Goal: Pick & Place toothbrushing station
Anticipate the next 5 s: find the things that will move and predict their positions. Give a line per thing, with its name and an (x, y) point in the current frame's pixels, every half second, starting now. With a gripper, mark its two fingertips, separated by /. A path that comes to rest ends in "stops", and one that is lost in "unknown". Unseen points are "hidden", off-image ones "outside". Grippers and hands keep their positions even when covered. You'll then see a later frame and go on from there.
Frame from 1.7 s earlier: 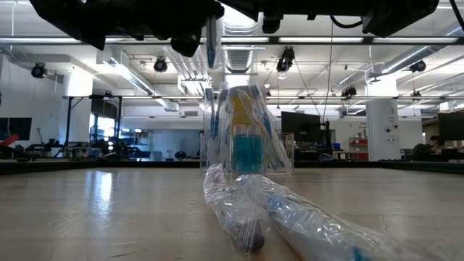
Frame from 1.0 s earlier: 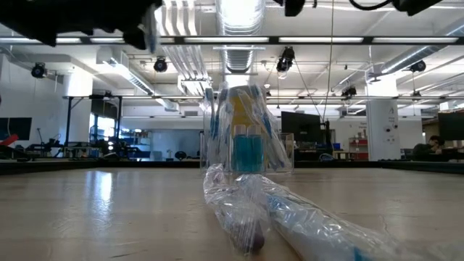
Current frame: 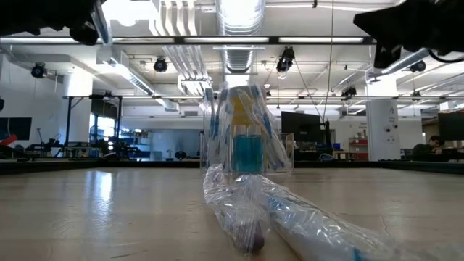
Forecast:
wrapped blue and white toothbrush: (96, 4) (101, 14) (121, 7) (186, 33) (210, 78) (214, 115) (213, 121) (209, 123) stops
robot's left gripper: (109, 6)/(107, 4) (115, 29)/(114, 27) (133, 25)/(132, 24) (191, 44)/(191, 43) (218, 83)/(219, 82) (220, 117)/(221, 117) (220, 132)/(221, 132) (218, 124)/(221, 123) (205, 88)/(207, 85) (161, 34)/(156, 27) (127, 28)/(127, 28)
robot's right gripper: (353, 17)/(352, 17) (355, 27)/(355, 27) (347, 30)/(347, 30) (345, 35)/(345, 35) (345, 35)/(345, 35) (345, 35)/(345, 35) (345, 35)/(345, 35) (345, 35)/(345, 35) (345, 37)/(344, 37) stops

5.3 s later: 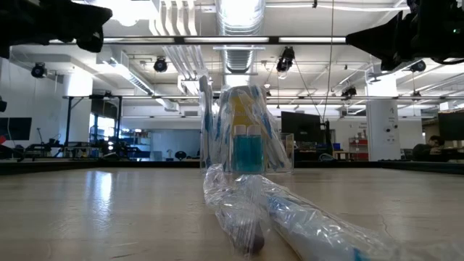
wrapped blue and white toothbrush: (313, 226) (313, 226) (313, 226) (313, 226) (313, 226) (313, 226) (333, 211) (340, 179) (303, 96) hidden (379, 6)
wrapped purple and white toothbrush: (235, 210) (235, 210) (235, 210) (235, 210) (235, 210) (235, 210) (229, 210) (223, 210) (216, 211) stops
robot's left gripper: (118, 26)/(117, 26) (110, 14)/(109, 13) (110, 10)/(109, 9) (111, 12)/(110, 11) (111, 12)/(110, 11) (111, 12)/(110, 11) (111, 12)/(110, 11) (112, 18)/(111, 17) (112, 21)/(111, 21) (114, 23)/(113, 22) (115, 24)/(115, 23)
robot's right gripper: (344, 39)/(344, 39) (329, 20)/(329, 20) (311, 32)/(311, 32) (266, 77)/(272, 87) (240, 138)/(277, 157) (247, 170)/(285, 186) (281, 219)/(304, 218) (307, 217)/(309, 216) (262, 59)/(262, 60) outside outside

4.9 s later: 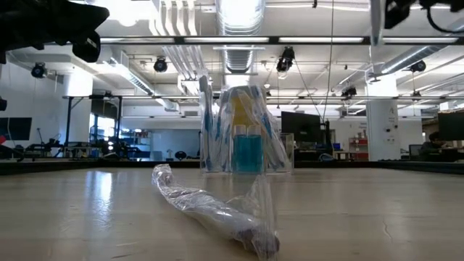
wrapped blue and white toothbrush: (376, 3) (392, 18) (387, 30) (362, 23) (310, 19) (275, 12) (266, 10) (261, 12) (257, 19) (253, 26) (251, 32)
robot's left gripper: (114, 23)/(113, 22) (121, 29)/(120, 29) (122, 31)/(121, 31) (147, 43)/(147, 42) (204, 26)/(200, 16) (247, 27)/(243, 14) (262, 17)/(259, 5) (270, 13)/(268, 5) (267, 17)/(267, 16) (260, 29)/(259, 28) (259, 36)/(259, 35)
robot's right gripper: outside outside (387, 10)/(385, 11) (359, 13)/(358, 14) (306, 4)/(306, 5) outside outside outside outside outside/(258, 7) (240, 3)/(244, 10)

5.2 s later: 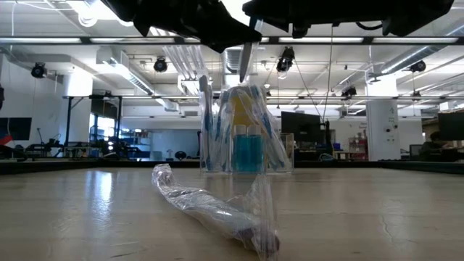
wrapped blue and white toothbrush: (250, 33) (249, 36) (261, 53) (273, 69) (281, 89) (277, 116) (277, 125) (275, 123) stops
robot's left gripper: (259, 37)/(258, 36) (258, 42)/(256, 39) (234, 36)/(229, 30) outside outside outside outside outside outside (116, 1)/(116, 1) (119, 12)/(118, 11)
robot's right gripper: (241, 6)/(243, 10) (242, 11)/(242, 11) (250, 11)/(250, 12) (276, 38)/(276, 39) (269, 78)/(270, 78) (265, 112)/(265, 112) (264, 120)/(264, 121) (268, 104)/(273, 108) (275, 55)/(280, 64) (289, 51)/(291, 62) (247, 64)/(252, 81)

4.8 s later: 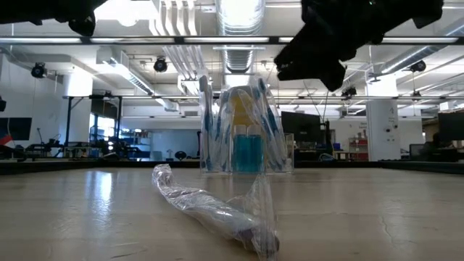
wrapped purple and white toothbrush: (216, 211) (216, 211) (216, 211) (218, 208) (216, 166) (196, 28) (222, 11) (246, 30) (252, 122) (238, 154) (220, 167)
robot's left gripper: (118, 4)/(118, 4) (119, 17)/(119, 17) (118, 19)/(118, 18) (118, 19)/(117, 18) (118, 21)/(117, 20) (118, 22)/(117, 20) (117, 31)/(116, 30) (128, 40)/(127, 38) (149, 52)/(145, 47) (166, 45)/(155, 30) (151, 21)/(137, 3)
robot's right gripper: (276, 64)/(278, 77) (199, 107)/(216, 128) (156, 173)/(202, 187) (179, 222)/(207, 217) (194, 200)/(195, 200) outside outside (244, 2)/(244, 3) outside (230, 26)/(230, 26) (220, 86)/(223, 93)

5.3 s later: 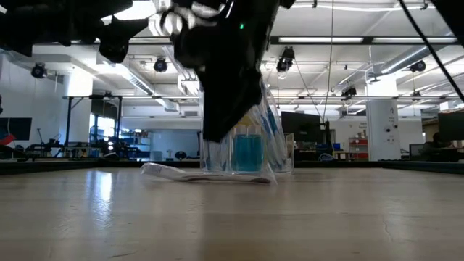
wrapped purple and white toothbrush: (209, 175) (209, 175) (208, 175) (204, 146) (198, 71) (192, 15) (193, 16) (193, 15) (194, 14) (193, 12) (191, 8)
robot's left gripper: (146, 21)/(131, 3) (141, 17)/outside (139, 16)/outside (136, 12)/outside outside (137, 11)/outside (166, 9)/outside (193, 4)/outside (206, 8)/outside outside outside
robot's right gripper: (203, 133)/(212, 137) (222, 186)/(228, 180) (230, 199)/(230, 198) (216, 155)/(217, 155) (194, 75)/(194, 75) (188, 14)/(188, 15) (189, 20)/(189, 21) (189, 19)/(190, 20) (190, 21)/(191, 21) (190, 19)/(191, 21) (188, 15)/(192, 25)

